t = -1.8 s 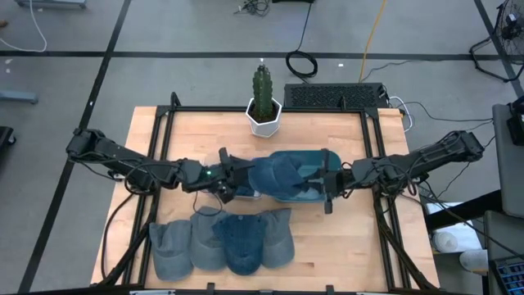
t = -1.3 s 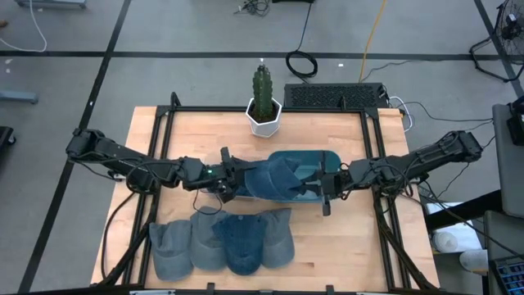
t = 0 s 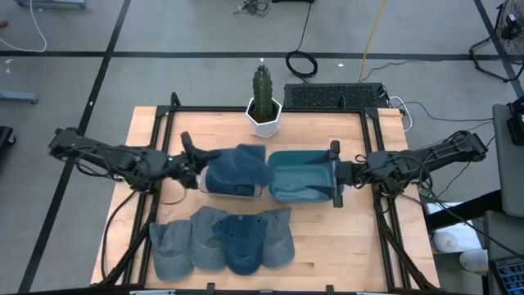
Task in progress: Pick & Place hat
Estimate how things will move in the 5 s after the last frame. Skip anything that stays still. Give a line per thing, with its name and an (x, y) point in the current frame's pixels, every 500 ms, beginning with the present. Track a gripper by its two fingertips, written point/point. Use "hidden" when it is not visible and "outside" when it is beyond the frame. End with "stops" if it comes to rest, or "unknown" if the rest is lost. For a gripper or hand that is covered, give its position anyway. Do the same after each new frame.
dark blue cap: (239, 166) (233, 174) (237, 175) (237, 170) (238, 170) (240, 174) (232, 183) stops
teal plastic bin: (305, 176) (305, 176) (305, 176) (305, 176) (305, 176) (305, 176) (305, 176) (305, 176) (304, 182) (303, 187) (302, 190)
robot's left gripper: (220, 155)/(220, 156) (216, 161)/(216, 162) (221, 162)/(221, 162) (221, 161)/(221, 163) (218, 143)/(222, 155) (219, 144)/(226, 163) (213, 135)/(221, 152) (208, 126)/(217, 142) stops
robot's right gripper: (305, 184)/(305, 163) (304, 185)/(304, 165) (304, 185)/(304, 165) (304, 185)/(304, 165) (303, 186)/(303, 166) (302, 186)/(302, 167) (292, 177)/(293, 159) (269, 193)/(266, 178) (264, 191)/(261, 177) (262, 199)/(258, 184) (253, 203)/(248, 187)

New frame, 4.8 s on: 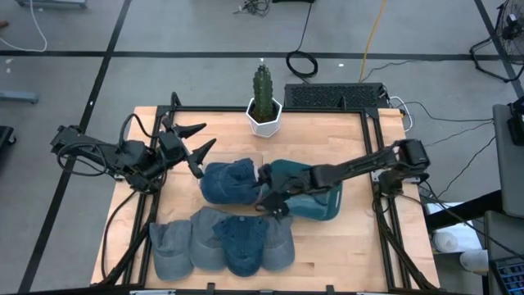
dark blue cap: (230, 183) (230, 183) (230, 182) (231, 182) (232, 178) (232, 172) (231, 173) (229, 173) (232, 168) (243, 153) (235, 163)
robot's right gripper: (256, 201)/(250, 186) (251, 200)/(247, 184) (247, 195)/(245, 183) (247, 191)/(247, 191) (246, 176)/(246, 175) (243, 171)/(243, 171) (247, 169)/(247, 169) (243, 168)/(243, 168) (246, 159)/(246, 159) (256, 154)/(256, 154) (247, 171)/(247, 171)

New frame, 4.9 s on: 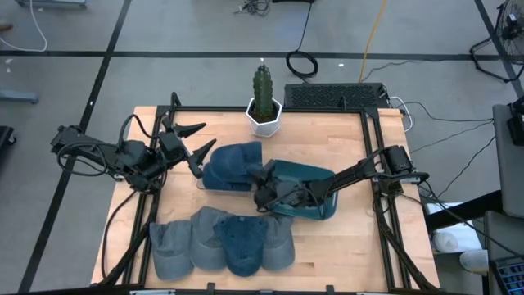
dark blue cap: (237, 161) (230, 169) (229, 170) (230, 170) (230, 170) (230, 170) (230, 170) (230, 171) (229, 171) (228, 174) (228, 178)
robot's left gripper: (206, 124)/(216, 140) (206, 124)/(216, 140) (206, 124)/(216, 140) (206, 124)/(216, 140) (206, 124)/(216, 140) (210, 129)/(218, 145) (211, 130)/(220, 146) (233, 160)/(234, 161) (236, 173)/(236, 174) (240, 167)/(240, 167) (227, 159)/(227, 159)
robot's right gripper: (248, 171)/(248, 171) (244, 185)/(244, 185) (244, 184)/(244, 183) (244, 187)/(244, 179) (266, 178)/(266, 168) (306, 171)/(307, 161) (315, 168)/(316, 158) stops

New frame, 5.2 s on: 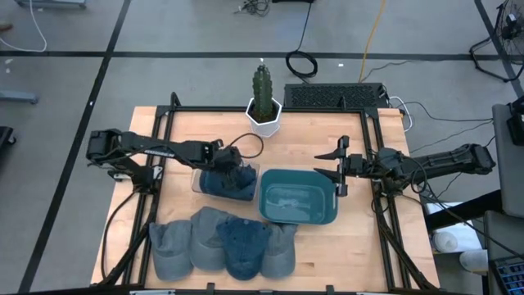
robot's left gripper: (230, 167)/(230, 167) (234, 159)/(234, 160) (236, 156)/(237, 159) (240, 181)/(240, 193) (241, 188)/(239, 202) (245, 192)/(244, 207) (244, 211)/(241, 227) (245, 218)/(241, 232) (250, 213)/(245, 227) (249, 212)/(244, 226) (251, 219)/(246, 232)
robot's right gripper: (314, 167)/(315, 157) (314, 167)/(315, 157) (314, 167)/(315, 157) (314, 167)/(315, 157) (328, 164)/(329, 155) (333, 163)/(334, 154) stops

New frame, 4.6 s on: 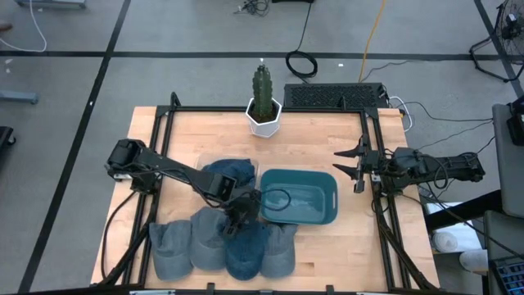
dark blue cap: (244, 247) (244, 247) (244, 247) (244, 247) (241, 231) (237, 199) (235, 175) (237, 165) (236, 169) (217, 152) (210, 157)
robot's left gripper: (247, 217)/(242, 230) (251, 219)/(246, 232) (250, 219)/(247, 232) (248, 232)/(248, 233) (246, 225)/(246, 226) (233, 201)/(231, 203) (238, 170)/(237, 171) (239, 161)/(238, 162) (238, 165)/(237, 165) (207, 142)/(207, 143) (191, 137)/(191, 138)

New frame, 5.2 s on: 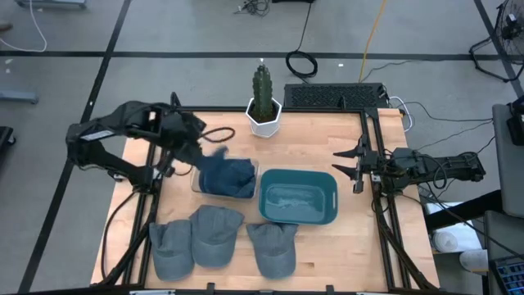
dark blue cap: (211, 165) (210, 175) (214, 176) (223, 177) (232, 179) stops
robot's left gripper: (197, 156)/(196, 156) (197, 175)/(196, 176) (218, 173)/(217, 175) (235, 177)/(233, 178) (247, 185)/(246, 186) (238, 184)/(236, 185) (234, 184)/(233, 185) (235, 186)/(234, 187) (239, 192)/(238, 193) (242, 186)/(241, 188) (246, 174)/(244, 182)

